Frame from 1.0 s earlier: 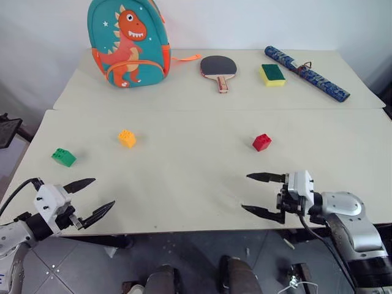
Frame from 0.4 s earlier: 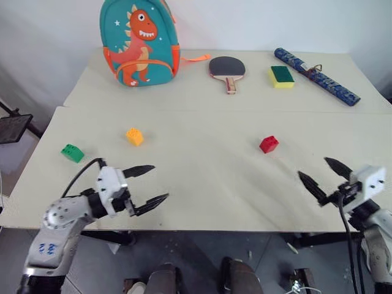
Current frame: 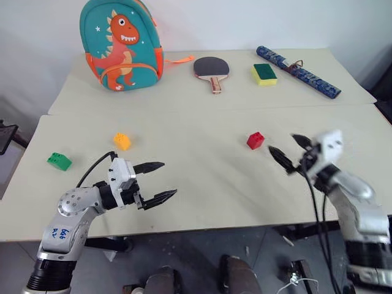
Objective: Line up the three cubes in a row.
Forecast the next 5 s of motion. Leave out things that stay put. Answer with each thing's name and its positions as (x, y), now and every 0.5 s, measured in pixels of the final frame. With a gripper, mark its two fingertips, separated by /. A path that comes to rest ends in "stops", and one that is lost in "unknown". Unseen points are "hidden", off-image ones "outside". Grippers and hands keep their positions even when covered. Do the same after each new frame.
red toy block: (255, 140) (265, 142) (246, 162) (245, 172) (244, 174) (247, 175) (245, 175) (243, 174) (245, 175) (247, 175) (251, 175)
green toy block: (59, 162) (67, 156) (66, 157) (64, 158) (62, 159) (68, 156) (64, 158) (65, 160) (95, 165) (186, 169) (203, 173)
yellow toy block: (122, 142) (130, 138) (129, 138) (127, 139) (126, 140) (130, 138) (127, 139) (126, 140) (127, 139) (131, 138) (135, 137)
left gripper: (165, 164)/(178, 190) (164, 168)/(176, 195) (160, 172)/(173, 197) (159, 174)/(172, 199) (132, 173)/(151, 192) (32, 220)/(64, 212) (34, 161)/(64, 162) (60, 153)/(86, 157) (94, 161)/(109, 166) (187, 162)/(196, 177) (204, 166)/(211, 182)
right gripper: (292, 135)/(268, 146) (269, 138)/(255, 143) (246, 157)/(237, 167) (246, 165)/(240, 180) (243, 151)/(244, 178) (247, 152)/(241, 181) (244, 156)/(239, 187) (245, 157)/(239, 188) (248, 157)/(242, 188) (268, 162)/(261, 191) (267, 168)/(260, 197)

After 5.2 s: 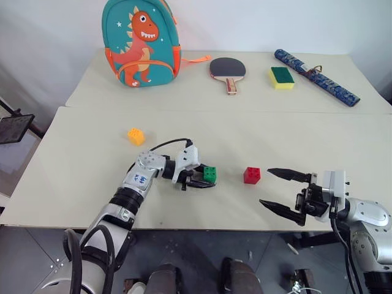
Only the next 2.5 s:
red toy block: (252, 175) (249, 175) (251, 175) (248, 175) (244, 174) (245, 174)
yellow toy block: (136, 137) (132, 137) (135, 136) (132, 138) (127, 140) (149, 166)
left gripper: (211, 168)/(216, 184) (141, 147)/(157, 167) (77, 172)/(103, 179) (91, 161)/(114, 166) (124, 137)/(139, 143) (150, 159)/(157, 173)
right gripper: (267, 170)/(259, 200) (257, 154)/(248, 184) (247, 147)/(239, 179) (244, 149)/(237, 180) (243, 153)/(236, 183) (245, 153)/(240, 183)

